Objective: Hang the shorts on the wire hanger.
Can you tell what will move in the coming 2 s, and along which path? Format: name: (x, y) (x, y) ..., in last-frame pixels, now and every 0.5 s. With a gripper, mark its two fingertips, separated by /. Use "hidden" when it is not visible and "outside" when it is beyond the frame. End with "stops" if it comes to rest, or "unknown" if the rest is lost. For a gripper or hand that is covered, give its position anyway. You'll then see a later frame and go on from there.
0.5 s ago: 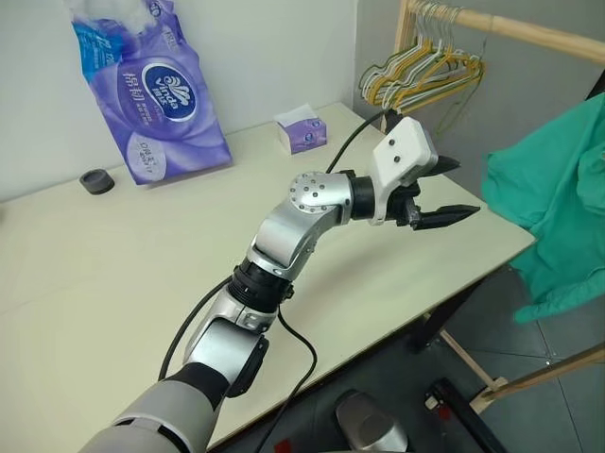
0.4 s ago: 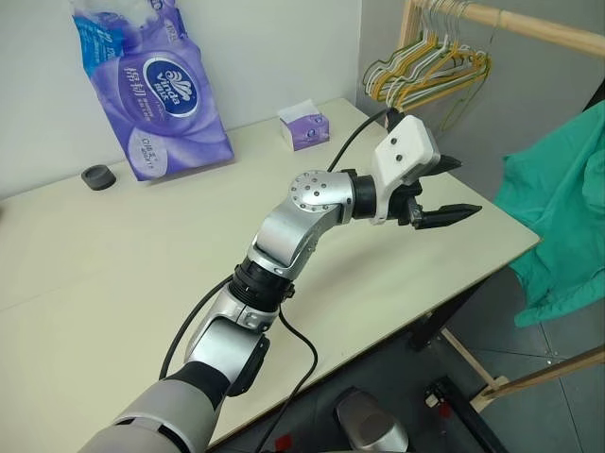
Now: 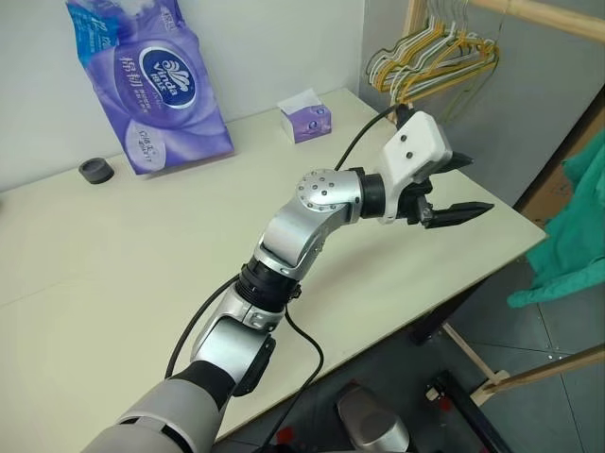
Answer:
green shorts: (578, 234) (573, 231) (573, 226) (572, 237) (570, 244)
left gripper: (474, 160)/(494, 205) (514, 169)/(528, 219) (536, 167)/(547, 218) (539, 163)/(551, 214) (539, 160)/(552, 212)

